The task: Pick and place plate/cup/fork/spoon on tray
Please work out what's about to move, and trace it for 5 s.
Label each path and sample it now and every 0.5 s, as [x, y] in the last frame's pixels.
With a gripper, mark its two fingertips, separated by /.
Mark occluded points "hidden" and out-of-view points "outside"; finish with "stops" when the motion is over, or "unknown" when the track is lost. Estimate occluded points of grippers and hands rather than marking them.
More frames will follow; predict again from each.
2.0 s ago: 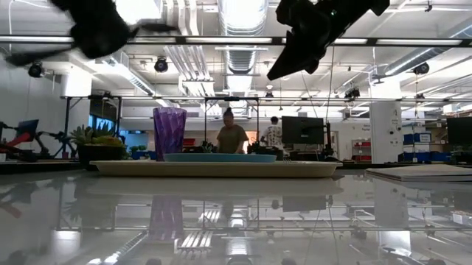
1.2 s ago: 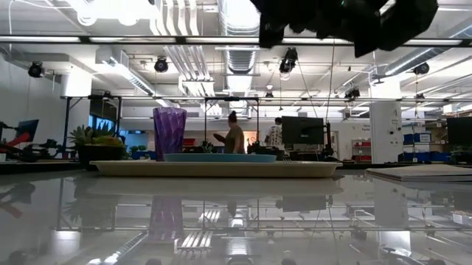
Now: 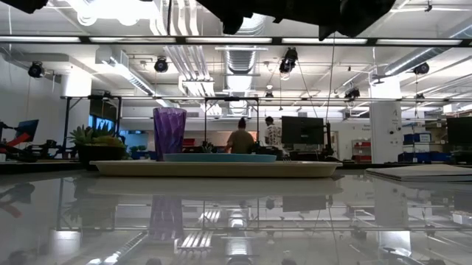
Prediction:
spoon: [170, 9] [178, 12] [180, 15] [196, 28] [235, 52] [260, 82] [274, 117] [289, 151] [290, 162] [289, 163] hidden
robot's left gripper: outside outside outside outside [153, 0]/outside outside outside outside stops
robot's right gripper: outside outside outside [185, 4]/[185, 4] [224, 44]/[224, 44] [281, 100]/[281, 100] [285, 128]/[285, 128] [288, 150]/[288, 150] [283, 165]/[284, 165] [280, 164]/[287, 165] [283, 146]/[296, 148]

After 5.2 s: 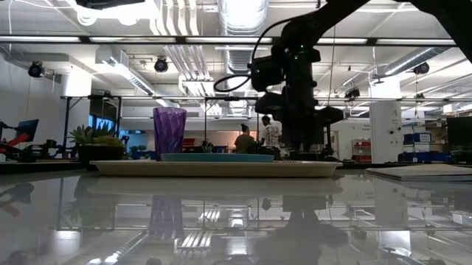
robot's left gripper: outside outside outside outside outside outside outside outside [135, 23]/[129, 20] [103, 10]/[102, 10] [95, 13]/[95, 13]
robot's right gripper: [293, 144]/[301, 145] [290, 152]/[290, 152] [299, 159]/[299, 159] [296, 164]/[296, 164] [290, 166]/[290, 166] [287, 164]/[287, 164] [302, 151]/[302, 151] [283, 126]/[283, 126] [284, 69]/[284, 69] [334, 59]/[334, 59] [362, 45]/[362, 45]

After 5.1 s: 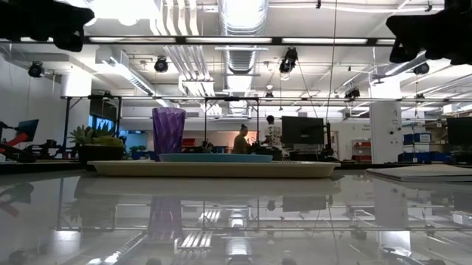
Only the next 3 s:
robot's left gripper: [95, 15]/[95, 15] [105, 64]/[105, 64] [107, 69]/[107, 69] [108, 69]/[108, 69] [109, 73]/[109, 73] [109, 78]/[109, 78] [109, 82]/[109, 82]
robot's right gripper: [371, 39]/[371, 39] [373, 42]/[373, 42] [370, 48]/[370, 48] stops

